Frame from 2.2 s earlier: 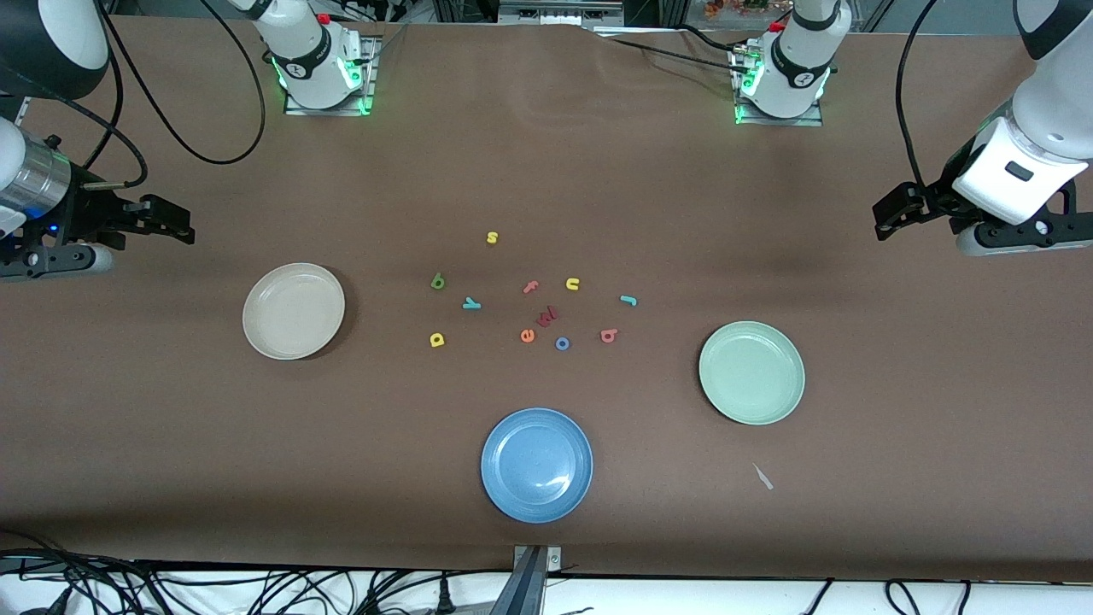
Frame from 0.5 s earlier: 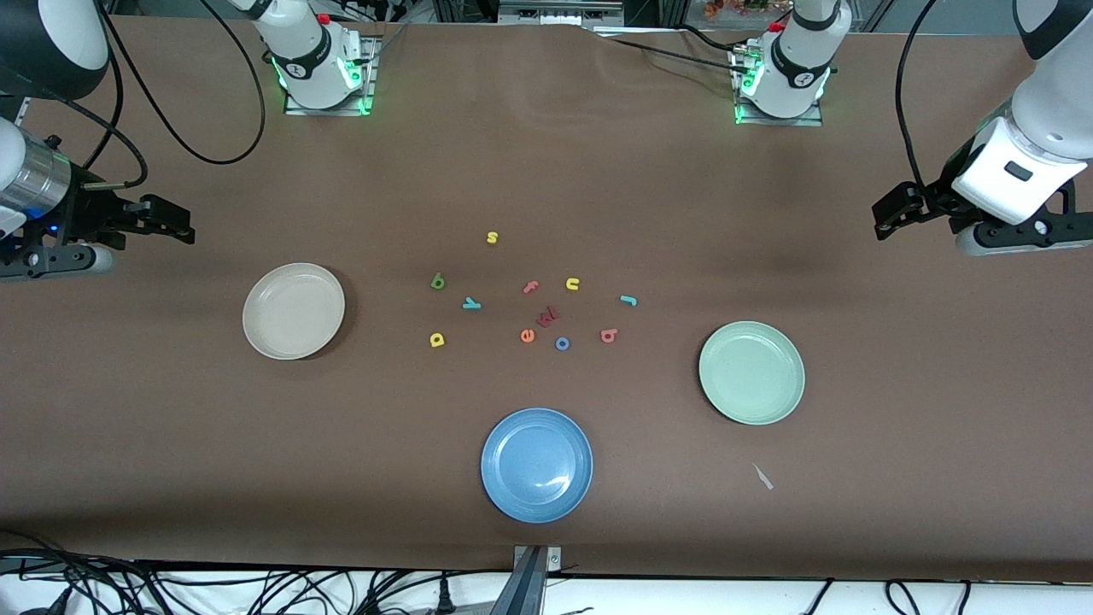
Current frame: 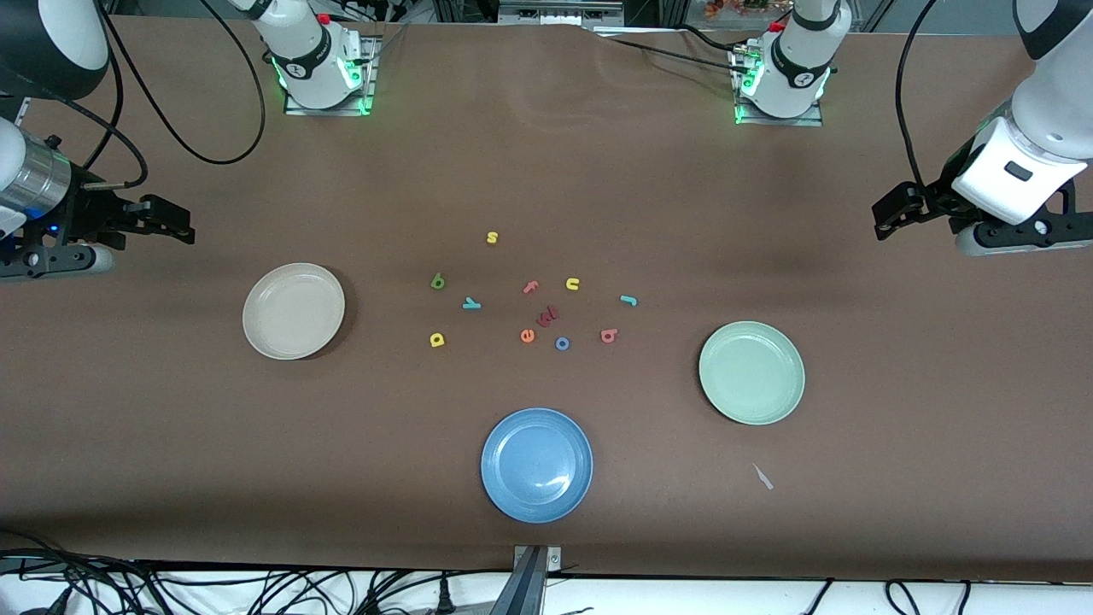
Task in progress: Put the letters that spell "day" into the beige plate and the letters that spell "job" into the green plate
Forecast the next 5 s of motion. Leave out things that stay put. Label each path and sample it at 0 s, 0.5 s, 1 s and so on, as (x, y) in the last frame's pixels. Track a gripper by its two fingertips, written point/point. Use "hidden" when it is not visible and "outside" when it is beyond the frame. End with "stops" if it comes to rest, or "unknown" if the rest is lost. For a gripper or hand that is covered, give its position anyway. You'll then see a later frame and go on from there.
robot's left gripper: (880, 233)/(948, 227) (880, 233)/(948, 227) (880, 233)/(949, 227) (880, 232)/(949, 226) (880, 232)/(949, 226) (880, 232)/(949, 226) (880, 232)/(949, 226) (879, 231)/(948, 226) (875, 228)/(944, 223) (869, 226)/(938, 222) (844, 236)/(909, 234)

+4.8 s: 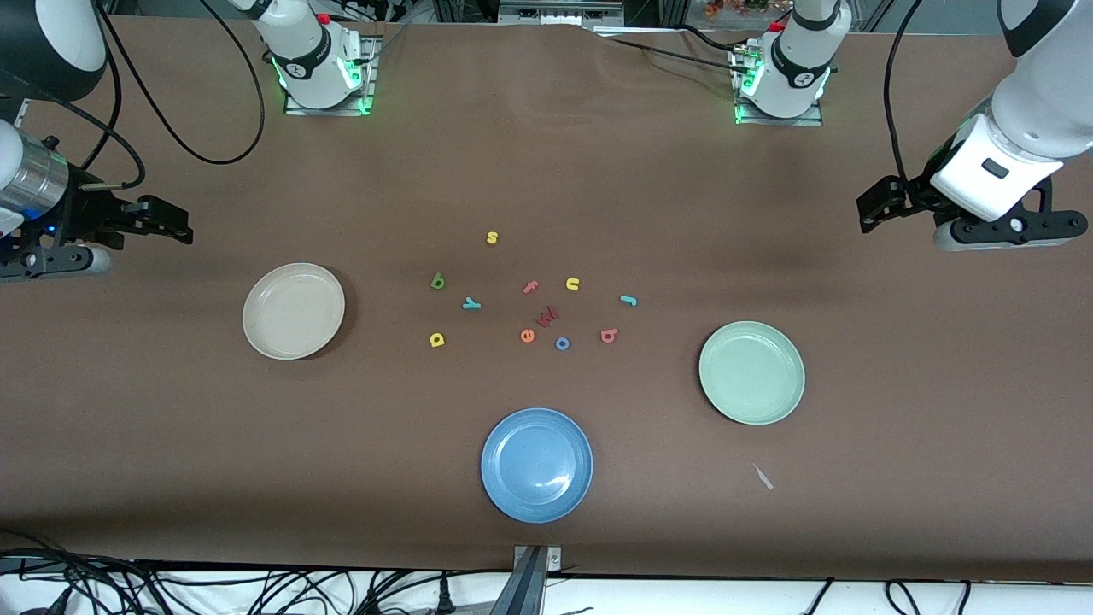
robot's left gripper: (864, 226)/(932, 222) (780, 253)/(842, 257) (684, 289)/(741, 294) (596, 322)/(645, 325) (597, 337)/(632, 341) (591, 334)/(624, 340) (597, 335)/(615, 338) (598, 335)/(611, 337) (605, 342)/(618, 343) (646, 350)/(660, 353) (737, 357)/(751, 363)
robot's right gripper: (125, 243)/(188, 238) (126, 243)/(189, 238) (127, 243)/(190, 238) (150, 244)/(212, 236) (214, 245)/(272, 239) (338, 258)/(388, 261) (396, 258)/(441, 268) (412, 263)/(453, 277) (410, 273)/(449, 289) (418, 273)/(453, 287) (424, 277)/(450, 288)

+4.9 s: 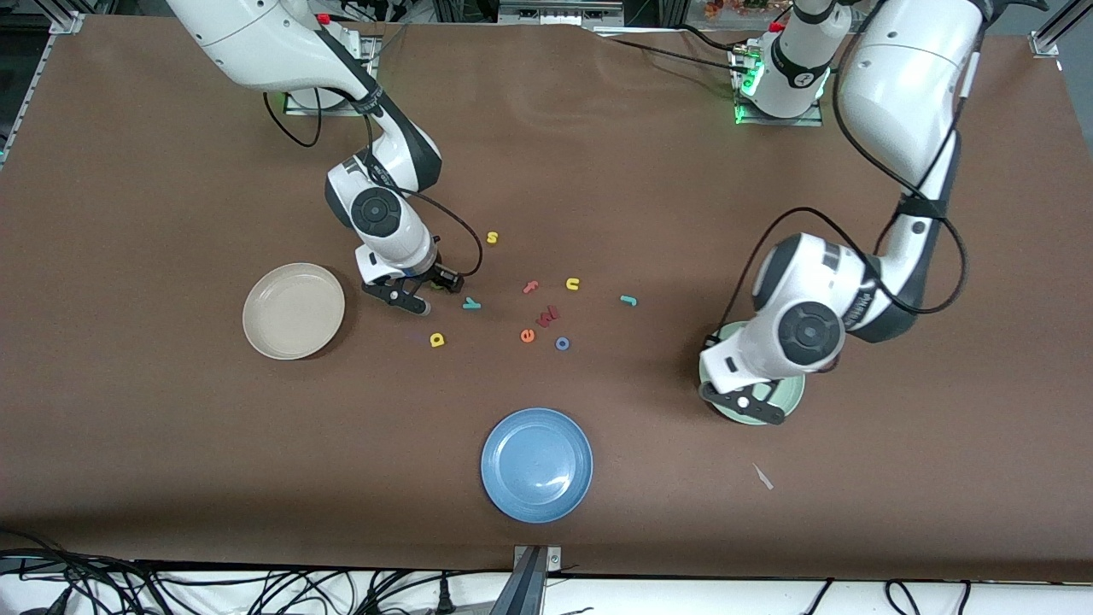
robot's left gripper: (724, 359)/(738, 364) (732, 346)/(748, 353) (689, 339)/(735, 344) (627, 321)/(668, 301) (614, 320)/(637, 283) (614, 313)/(627, 283) (624, 305)/(625, 302) (631, 311)/(632, 308) (675, 332)/(678, 329) (726, 354)/(729, 351) (718, 371)/(744, 358)
robot's right gripper: (423, 276)/(451, 288) (428, 280)/(448, 289) (431, 282)/(445, 288) (433, 283)/(444, 288) (427, 289)/(438, 293) (390, 300)/(403, 303) (329, 312)/(343, 312) (305, 318)/(319, 317) (298, 316)/(334, 315) (340, 319)/(386, 321) (385, 331)/(430, 333)

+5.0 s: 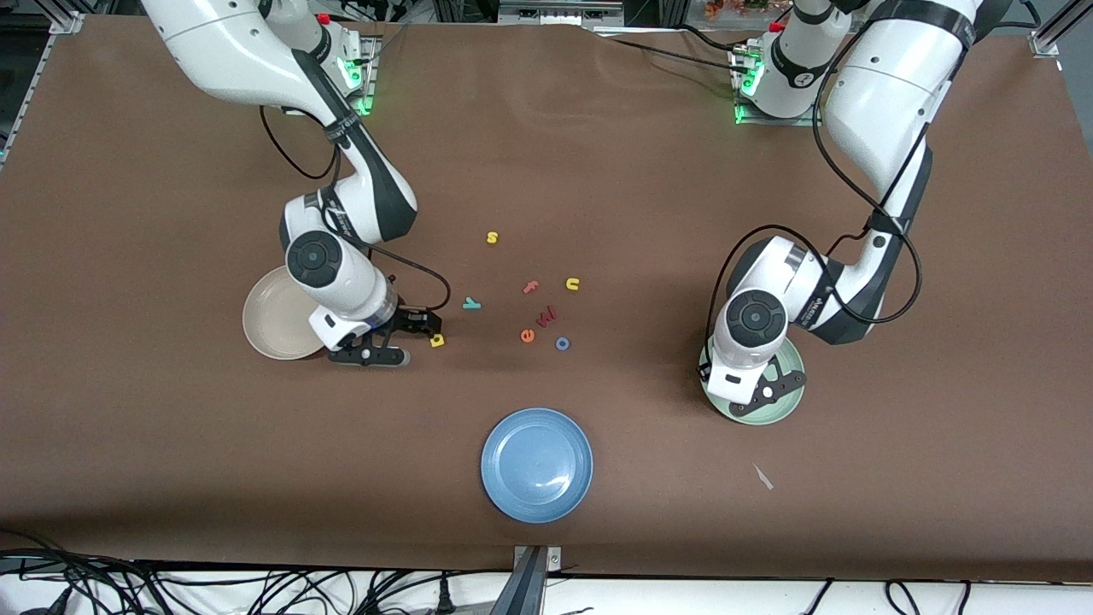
robot's left gripper: (717, 372)/(744, 358) (643, 358)/(690, 344) (557, 345)/(603, 340) (549, 339)/(583, 338) (545, 339)/(577, 338) (553, 343)/(571, 342) (561, 350)/(573, 349) (625, 364)/(638, 365) (713, 380)/(726, 383) (737, 379)/(756, 383) (735, 383)/(787, 391)
robot's right gripper: (386, 332)/(431, 334) (409, 338)/(452, 338) (415, 343)/(452, 343) (421, 343)/(450, 344) (428, 344)/(446, 344) (430, 344)/(444, 344) (426, 344)/(440, 344) (386, 340)/(400, 339) (329, 323)/(344, 321) (284, 326)/(305, 322) (319, 318)/(364, 314)

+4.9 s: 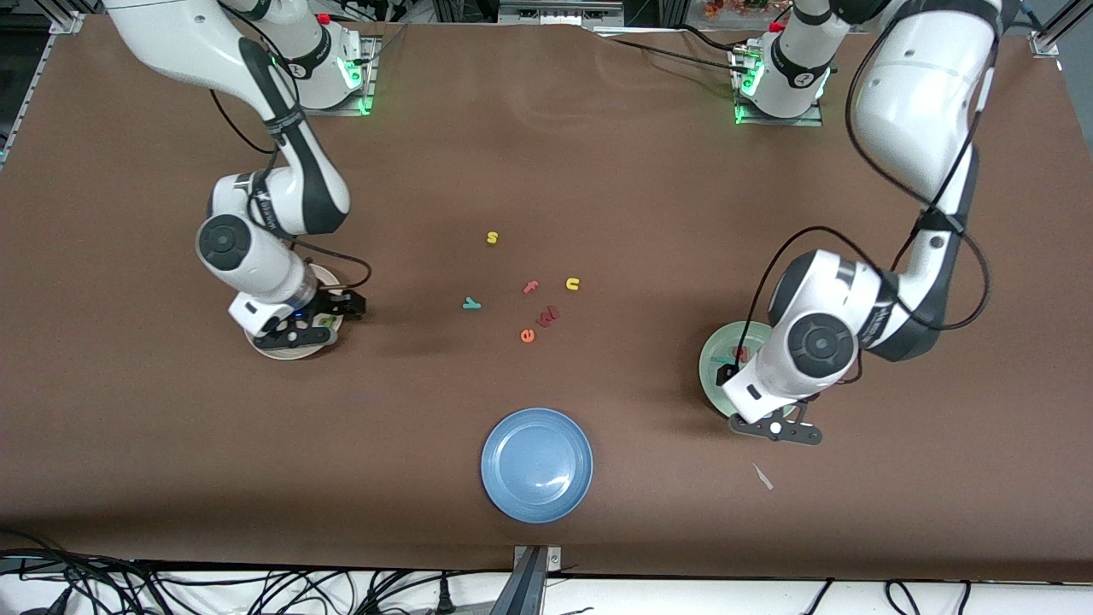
robot's left gripper: (733, 384)/(782, 392) (787, 358)/(848, 360) (838, 267)/(907, 265) (852, 225)/(918, 226) (861, 226)/(929, 230) (866, 231)/(937, 236) (880, 238)/(952, 242) (896, 241)/(968, 242) stops
robot's right gripper: (310, 320)/(355, 316) (371, 302)/(414, 305) (413, 294)/(456, 300) (443, 294)/(487, 289) (445, 303)/(482, 279) (448, 317)/(478, 286) (455, 317)/(478, 284) (461, 314)/(476, 291) (467, 309)/(473, 299) (465, 311)/(472, 302) (431, 318)/(440, 310)

